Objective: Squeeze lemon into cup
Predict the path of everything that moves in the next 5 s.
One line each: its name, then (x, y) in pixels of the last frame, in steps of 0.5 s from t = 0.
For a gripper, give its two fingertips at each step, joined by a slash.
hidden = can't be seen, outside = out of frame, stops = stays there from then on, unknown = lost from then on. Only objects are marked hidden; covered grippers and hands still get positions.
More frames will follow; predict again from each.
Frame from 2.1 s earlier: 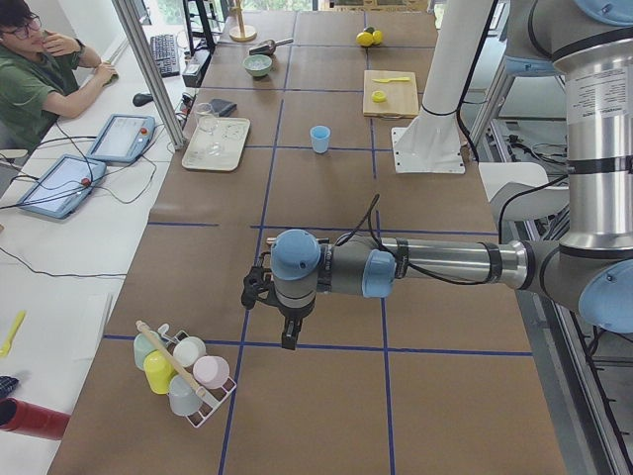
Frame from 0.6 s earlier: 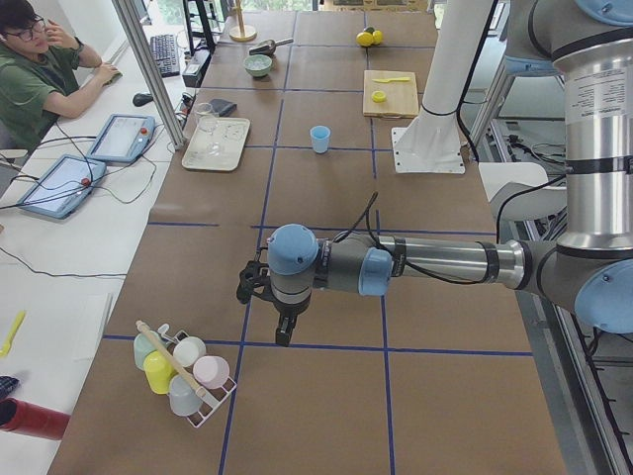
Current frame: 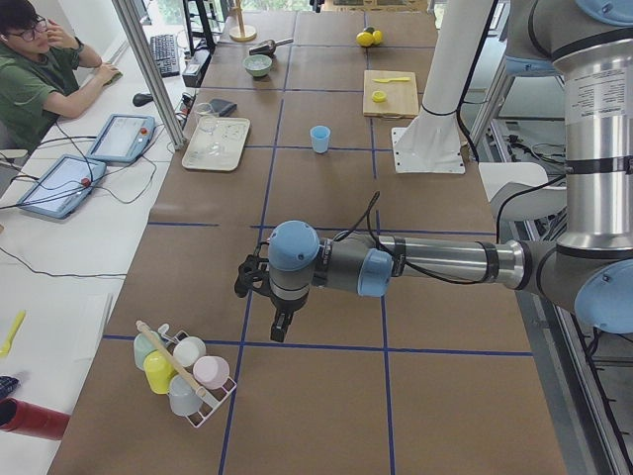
robot's right gripper: (318, 18)/(312, 11) (326, 53)/(321, 46) (350, 82)/(348, 73) (367, 97)/(366, 87) (375, 102)/(373, 91) (378, 104)/(375, 93) (379, 104)/(376, 94) (378, 104)/(376, 96) (378, 102)/(376, 95) (376, 98)/(374, 91) (369, 93)/(368, 86)

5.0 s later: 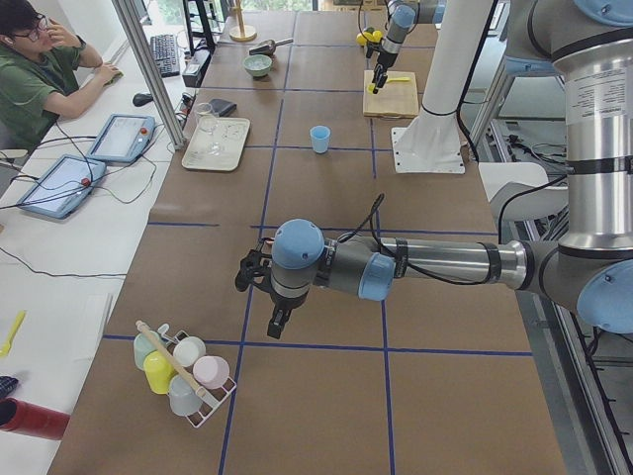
yellow lemon half: (373, 88) (355, 92) (338, 96) (323, 113) (315, 124) (317, 126) (318, 130) hidden hidden hidden hidden
robot's left gripper: (277, 330)/(291, 297) (278, 330)/(292, 297) (278, 332)/(292, 298) (279, 332)/(293, 299) (279, 334)/(293, 300) (279, 334)/(293, 300) (279, 334)/(293, 300) (279, 334)/(293, 300) (275, 329)/(289, 296) (249, 306)/(270, 278) (214, 274)/(240, 250)
robot's right gripper: (369, 93)/(369, 86) (360, 96)/(360, 88) (336, 104)/(338, 94) (313, 125)/(316, 115) (313, 133)/(316, 122) (316, 134)/(318, 124) (317, 134)/(319, 122) (317, 132)/(320, 117) (309, 115)/(308, 101) (285, 79)/(284, 66) (287, 49)/(283, 37)

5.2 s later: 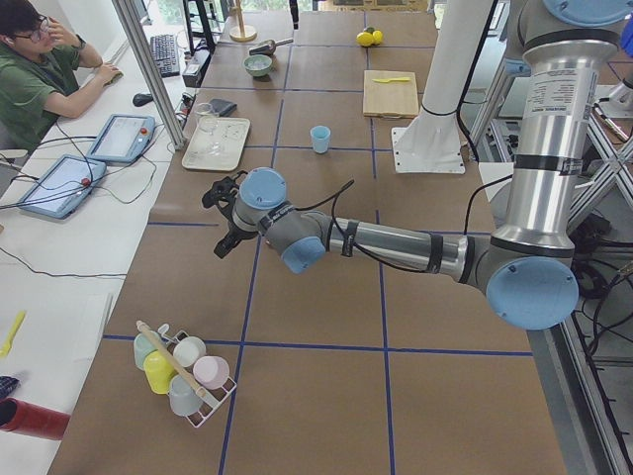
steel muddler with black tip: hidden (298, 242) (298, 242) (298, 242) (298, 242) (298, 242) (290, 232) (280, 218) (269, 204) (270, 170) (271, 135)
robot's left gripper: (222, 254)/(246, 231) (248, 235)/(264, 212) (263, 241)/(273, 218) (270, 250)/(276, 232) (274, 251)/(279, 236) (276, 250)/(280, 237) (278, 247)/(281, 240) (276, 236)/(279, 230) (251, 196)/(258, 192) (244, 152)/(251, 150) (253, 115)/(261, 113)
robot's right gripper: (296, 32)/(293, 23) (315, 11)/(313, 3) (320, 9)/(319, 0) stops

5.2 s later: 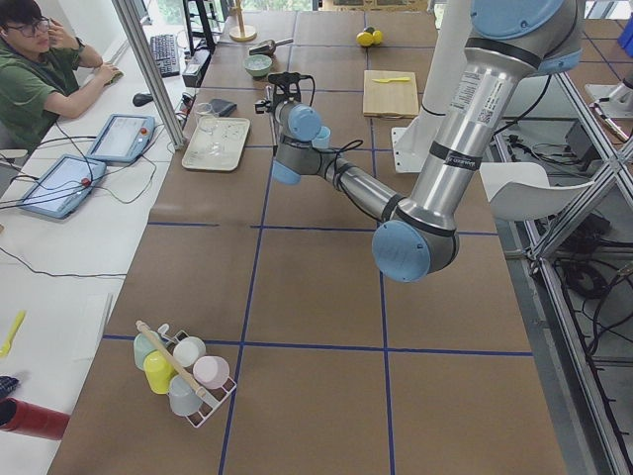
steel muddler with black tip: (272, 118) (297, 106) (314, 99) (314, 101) (315, 109) (316, 117) (312, 106) (307, 96) (291, 108) (280, 143) (284, 177)
robot's left gripper: (266, 102)/(274, 102) (292, 90)/(300, 89) (308, 80)/(315, 78) (307, 86)/(313, 84) (308, 97)/(315, 95) (310, 101)/(317, 99) (308, 87)/(314, 85) (297, 82)/(304, 79) (279, 94)/(285, 91) (264, 132)/(270, 128) (259, 169)/(263, 164)

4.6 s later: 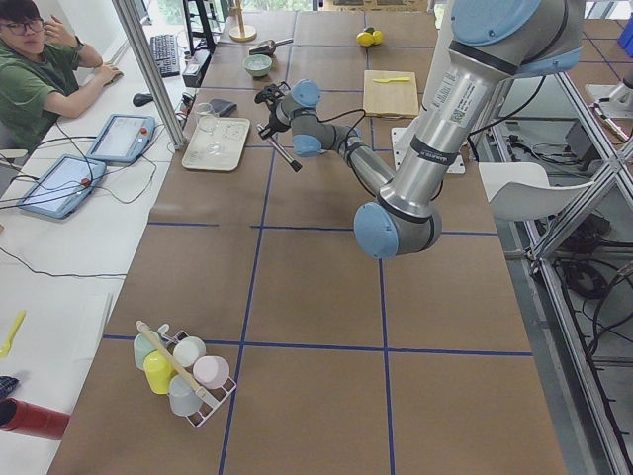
steel muddler with black tip: (279, 147) (285, 181) (291, 215) (295, 234) (297, 240) (300, 245) (300, 245) (300, 245) hidden hidden hidden
robot's left gripper: (263, 136)/(269, 132) (259, 174)/(263, 169) (269, 223)/(271, 218) (275, 243)/(277, 238) (277, 249)/(278, 244) (281, 249)/(282, 243) (277, 245)/(283, 229) (237, 243)/(253, 227) (222, 296)/(246, 274) (261, 342)/(279, 311) (288, 349)/(300, 314)

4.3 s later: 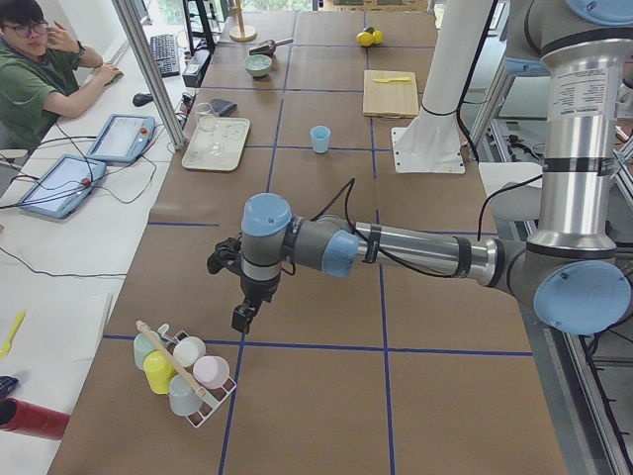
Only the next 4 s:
robot's left gripper: (243, 328)/(264, 301) (279, 348)/(293, 314) (292, 349)/(302, 313) (290, 350)/(301, 314) (288, 347)/(299, 311) (287, 346)/(299, 310) stops

